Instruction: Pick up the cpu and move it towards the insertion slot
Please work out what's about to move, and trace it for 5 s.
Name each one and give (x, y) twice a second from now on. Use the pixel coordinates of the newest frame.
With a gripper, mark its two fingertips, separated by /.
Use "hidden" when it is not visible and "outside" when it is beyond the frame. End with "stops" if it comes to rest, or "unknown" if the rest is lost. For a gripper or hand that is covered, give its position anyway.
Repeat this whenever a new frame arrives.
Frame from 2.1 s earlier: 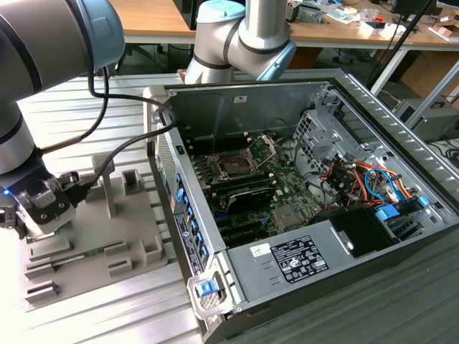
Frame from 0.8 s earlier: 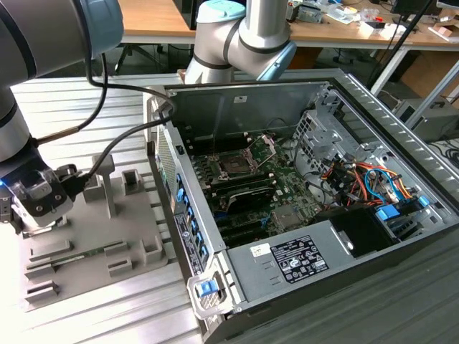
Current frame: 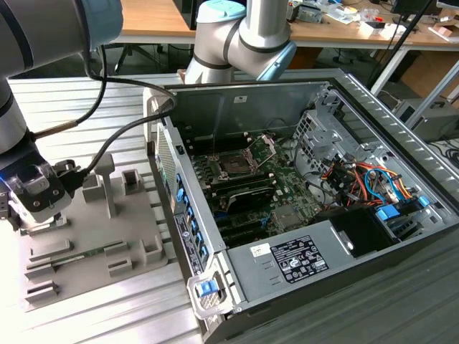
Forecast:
silver square CPU: (34, 218) (32, 216) (31, 214) (30, 212) (29, 210) (28, 208) (27, 206) (26, 205) (25, 203) (24, 201) (20, 195)
gripper: (61, 218)/(27, 228) (60, 216)/(26, 226) (59, 214)/(25, 225) (58, 213)/(24, 223) (57, 211)/(22, 221) (57, 209)/(21, 220) (56, 208)/(20, 218) (55, 206)/(19, 216) (54, 204)/(17, 214) (53, 202)/(16, 213) (51, 198)/(13, 208)

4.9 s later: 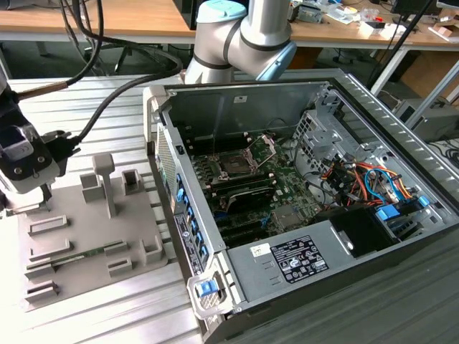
silver square CPU: (21, 196) (16, 189) (14, 185) (12, 181) (10, 178) (8, 175) (5, 170) (3, 165) (1, 161) stops
gripper: (52, 200)/(14, 210) (47, 190)/(8, 201) (46, 187)/(6, 198) (44, 184)/(3, 194) (42, 181)/(1, 191) (41, 177)/outside (39, 174)/outside (37, 169)/outside (35, 165)/outside stops

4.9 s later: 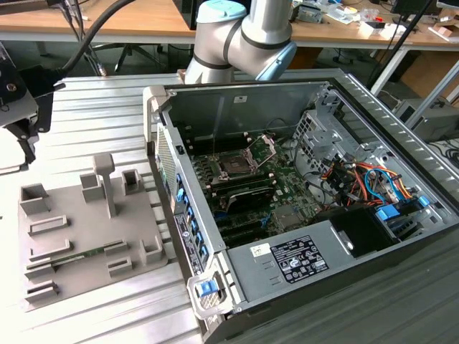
silver square CPU: (1, 158) (8, 157) (15, 157) (23, 156) (31, 155) (39, 154) (46, 153) (52, 152) (59, 151) (69, 150) (78, 149)
gripper: (33, 162)/outside (41, 161)/outside (47, 160)/(4, 170) (53, 159)/(10, 169) (59, 158)/(16, 167) (66, 157)/(24, 166) (73, 156)/(32, 165) (79, 155)/(38, 164) (86, 154)/(46, 163) (95, 152)/(56, 161) (102, 151)/(64, 160)

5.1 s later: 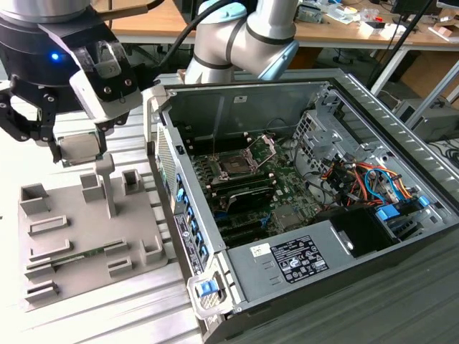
silver square CPU: (80, 149) (92, 148) (101, 146) (108, 145) (115, 145) (122, 144) (128, 143) (135, 143) (141, 142) (147, 141) (153, 140)
gripper: (104, 151)/(65, 160) (115, 149)/(78, 158) (123, 148)/(87, 156) (131, 147)/(95, 155) (138, 146)/(103, 154) (142, 145)/(108, 153) (147, 145)/(114, 152) (154, 144)/(120, 151) (160, 143)/(127, 150) (165, 142)/(132, 149) (170, 141)/(138, 148)

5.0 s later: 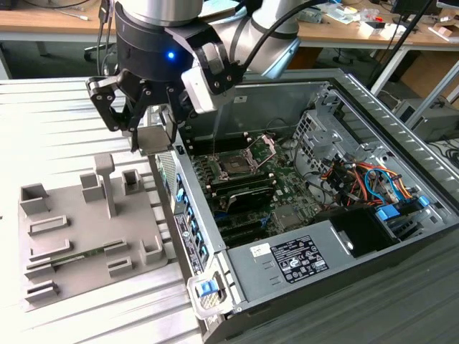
silver square CPU: (153, 140) (158, 139) (165, 139) (170, 138) (177, 137) (184, 136) (190, 136) (197, 136) (207, 135) (213, 135) (220, 135)
gripper: (170, 141)/(138, 148) (176, 140)/(144, 147) (181, 140)/(150, 146) (187, 139)/(157, 145) (193, 138)/(163, 144) (198, 137)/(168, 144) (205, 136)/(176, 142) (211, 135)/(183, 142) (219, 135)/(191, 141) (225, 135)/(198, 141) (232, 134)/(206, 140)

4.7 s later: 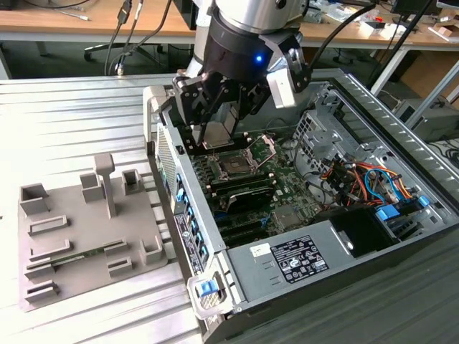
silver square CPU: (216, 135) (223, 135) (229, 135) (234, 135) (240, 136) (249, 136) (258, 136) (265, 135) (270, 136) (273, 135) (275, 135)
gripper: (227, 135)/(201, 140) (234, 134)/(208, 140) (240, 134)/(215, 140) (245, 135)/(220, 140) (250, 136)/(226, 141) (258, 136)/(235, 141) (266, 135)/(244, 140) (273, 134)/(252, 139) (277, 135)/(256, 139) (280, 137)/(260, 140) (283, 135)/(263, 138)

